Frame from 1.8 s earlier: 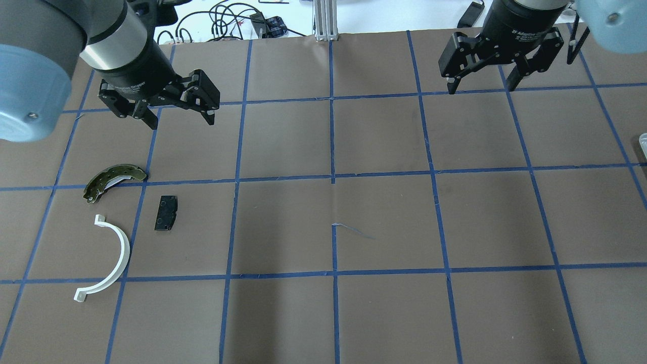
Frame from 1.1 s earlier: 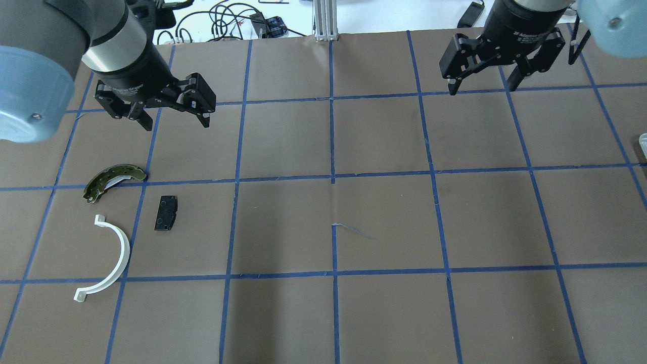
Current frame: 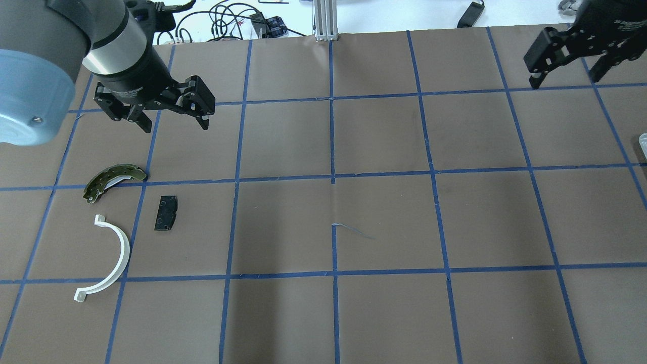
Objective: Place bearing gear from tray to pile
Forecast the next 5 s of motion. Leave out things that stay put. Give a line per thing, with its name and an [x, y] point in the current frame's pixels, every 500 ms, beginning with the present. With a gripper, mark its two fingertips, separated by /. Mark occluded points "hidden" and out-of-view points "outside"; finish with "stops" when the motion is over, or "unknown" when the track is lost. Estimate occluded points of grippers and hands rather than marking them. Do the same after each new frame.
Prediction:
robot's right gripper: [536, 85]/[592, 79] [636, 99]/outside outside outside outside outside outside outside outside outside [561, 106]/[572, 104]

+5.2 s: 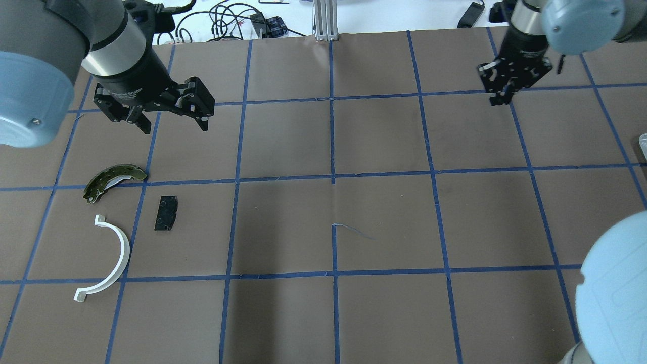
small black bearing gear: [498, 101] [368, 135] [316, 172] [307, 193] stops
robot's left gripper: [153, 130]/[205, 126] [153, 129]/[205, 126] [153, 129]/[205, 126] [153, 130]/[205, 127] [179, 144]/[227, 141] [239, 155]/[280, 156] [279, 171]/[316, 171] [289, 187]/[325, 187] [291, 193]/[325, 193] [293, 194]/[323, 194] [302, 199]/[315, 200]
robot's right gripper: [494, 103]/[505, 102] [363, 134]/[373, 135] [307, 174]/[317, 176] [303, 175]/[331, 179] [389, 134]/[427, 133] [517, 113]/[556, 108] [619, 133]/outside outside outside outside outside

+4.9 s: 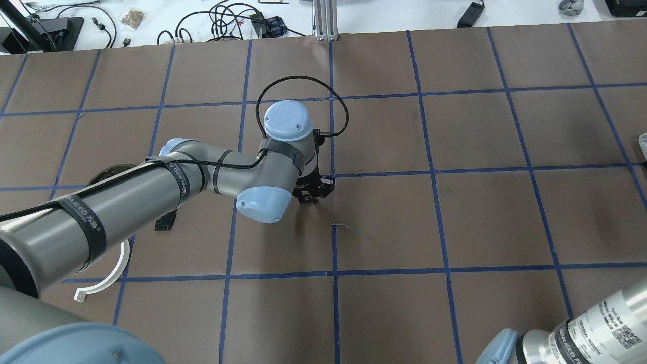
small black bearing gear: [306, 198] [298, 186] [256, 176] [189, 180] [147, 200] [141, 214] [145, 219] stops
small black bearing gear: hidden hidden hidden hidden hidden hidden [606, 122] [490, 124] [385, 133] [335, 161] [321, 185]
robot's left gripper: [301, 199]/[316, 200] [301, 193]/[310, 193] [256, 173]/[265, 172] [188, 181]/[197, 181] [143, 202]/[153, 202] [138, 214]/[147, 214] [140, 219]/[150, 219] [125, 210]/[157, 209] [139, 176]/[174, 175] [181, 169]/[217, 166] [192, 172]/[228, 169]
robot's right gripper: outside outside outside outside outside outside [609, 122]/[616, 122] [475, 115]/[482, 115] [384, 131]/[390, 132] [333, 159]/[338, 161] [326, 183]/[332, 185]

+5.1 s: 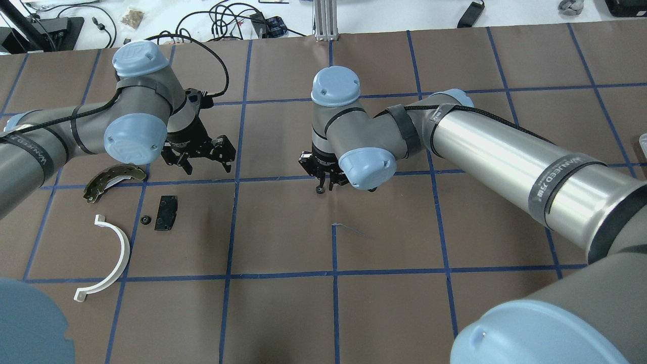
small black bearing gear: [319, 189] [319, 189] [319, 189] [319, 189] [319, 189] [316, 189] [255, 182] [195, 175] [158, 182] [134, 192] [141, 199]
robot's left gripper: [193, 172]/[228, 169] [200, 174]/[235, 172] [252, 175]/[288, 172] [295, 181]/[330, 179] [305, 187]/[336, 186] [315, 185]/[324, 185] [269, 169]/[278, 169] [192, 172]/[201, 172] [138, 184]/[146, 184] [131, 191]/[139, 192] [128, 194]/[146, 195]
robot's right gripper: [325, 184]/[332, 186] [333, 164]/[361, 173] [402, 118]/[443, 126] [449, 72]/[502, 72] [430, 97]/[485, 92] [434, 113]/[486, 107] [436, 99]/[488, 94] [441, 103]/[493, 98] [443, 101]/[496, 97] stops

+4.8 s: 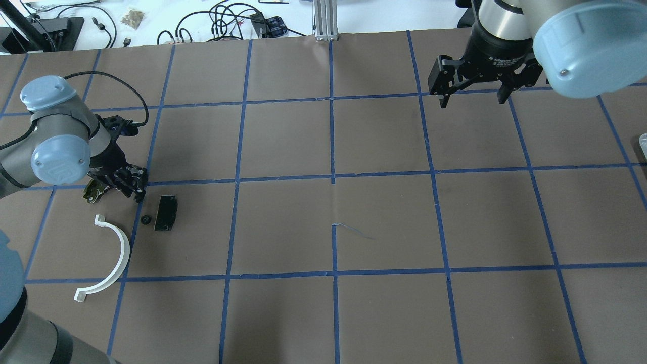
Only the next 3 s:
robot's left gripper: [133, 194]/[142, 195] [120, 185]/[152, 188] [153, 150]/[191, 152] [192, 126]/[240, 125] [177, 128]/[231, 128] [173, 115]/[228, 114] [173, 113]/[228, 112]

